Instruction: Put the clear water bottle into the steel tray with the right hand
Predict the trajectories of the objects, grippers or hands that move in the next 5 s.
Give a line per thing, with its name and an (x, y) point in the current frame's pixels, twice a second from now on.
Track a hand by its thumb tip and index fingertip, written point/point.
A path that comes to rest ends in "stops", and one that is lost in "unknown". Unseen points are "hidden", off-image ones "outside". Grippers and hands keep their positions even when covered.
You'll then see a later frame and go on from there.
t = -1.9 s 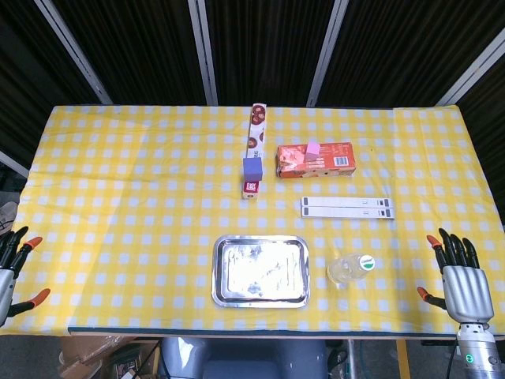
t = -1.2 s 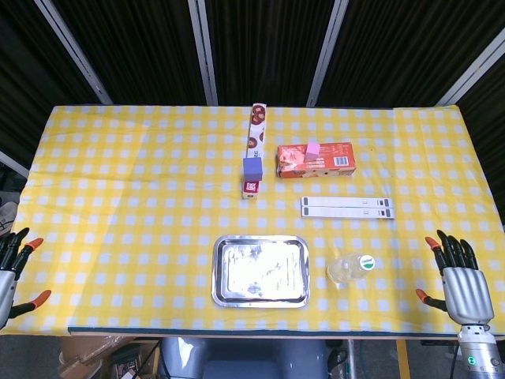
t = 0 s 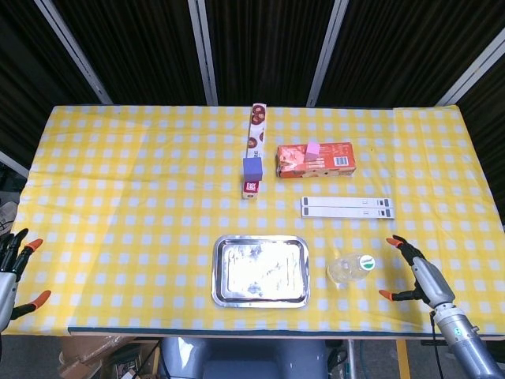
clear water bottle: (349, 268) (349, 268) (345, 268) (349, 268) (346, 266) (337, 264) (333, 255) (347, 242) (339, 257) (349, 253) (348, 257)
right robot hand: (380, 291)/(387, 239) (356, 295)/(363, 244) (333, 295)/(338, 250) (329, 275)/(333, 257) (325, 270)/(327, 257) (315, 268)/(316, 256) (310, 259)/(312, 247) (323, 244)/(325, 231) (317, 262)/(319, 252) (321, 255)/(324, 239) (324, 261)/(327, 249)

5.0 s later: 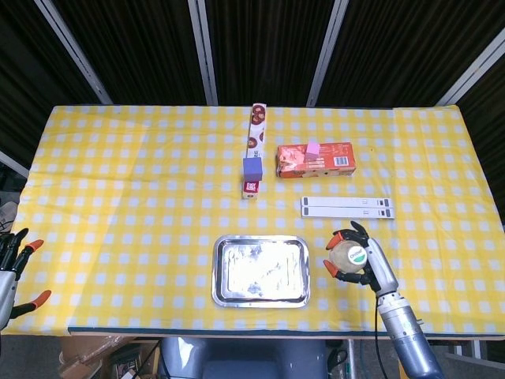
clear water bottle: (348, 257) (344, 256) (364, 253) (329, 262) (341, 261) (365, 257) (305, 268) (284, 267) (280, 274) (281, 276) (293, 275)
right robot hand: (324, 261)/(327, 249) (321, 260)/(324, 249) (339, 257)/(342, 246) (307, 268)/(310, 255) (320, 265)/(323, 253) (342, 260)/(346, 249) (286, 275)/(289, 262) (265, 272)/(268, 261) (263, 280)/(264, 267) (266, 284)/(267, 259) (284, 287)/(289, 244)

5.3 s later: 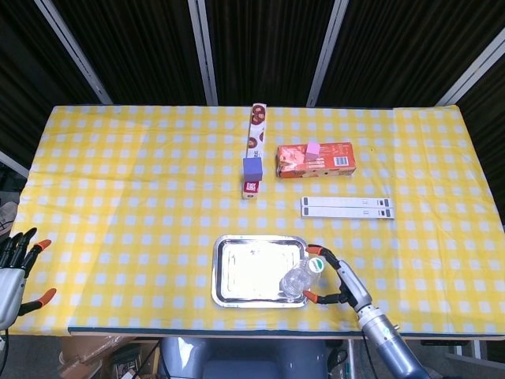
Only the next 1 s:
right robot hand: (304, 291)/(306, 249) (346, 307)/(342, 264) (396, 290)/(396, 238)

